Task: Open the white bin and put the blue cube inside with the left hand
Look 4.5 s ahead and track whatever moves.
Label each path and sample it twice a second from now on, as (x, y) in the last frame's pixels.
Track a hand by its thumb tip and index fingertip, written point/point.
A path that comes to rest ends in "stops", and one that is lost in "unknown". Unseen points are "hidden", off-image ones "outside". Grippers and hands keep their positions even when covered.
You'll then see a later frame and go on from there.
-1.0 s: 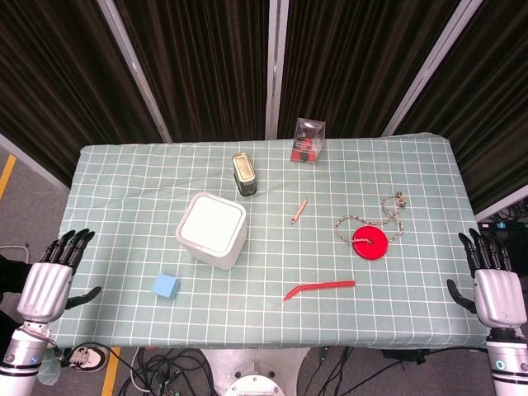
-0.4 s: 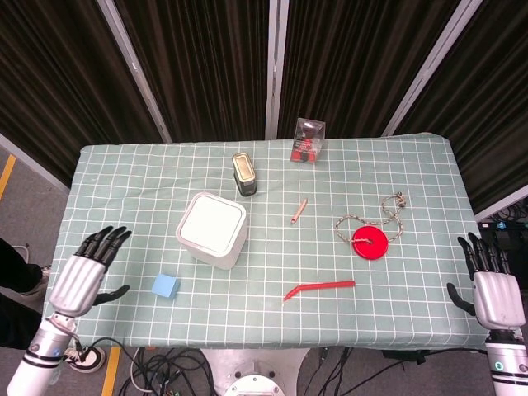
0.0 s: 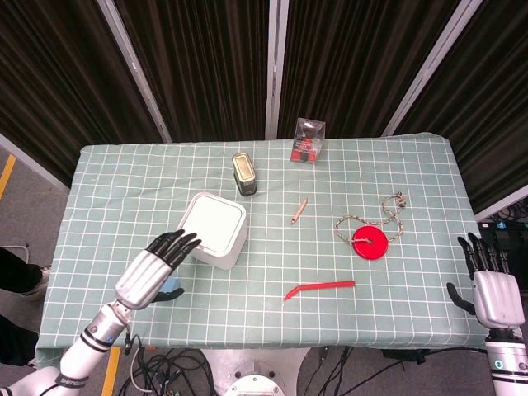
blue cube: (166, 286) (166, 286) (166, 286) (166, 286) (166, 286) (166, 288) (148, 274) (147, 237) (206, 230) (209, 242)
white bin lid: (211, 224) (211, 224) (210, 221) (219, 197) stops
left robot hand: (183, 290)/(200, 241) (189, 285)/(210, 238) (184, 279)/(203, 231) (148, 299)/(155, 243) (163, 311)/(178, 263) (168, 304)/(179, 276) (154, 287)/(157, 262) (155, 252)/(153, 225) (196, 247)/(201, 211) (153, 263)/(152, 208)

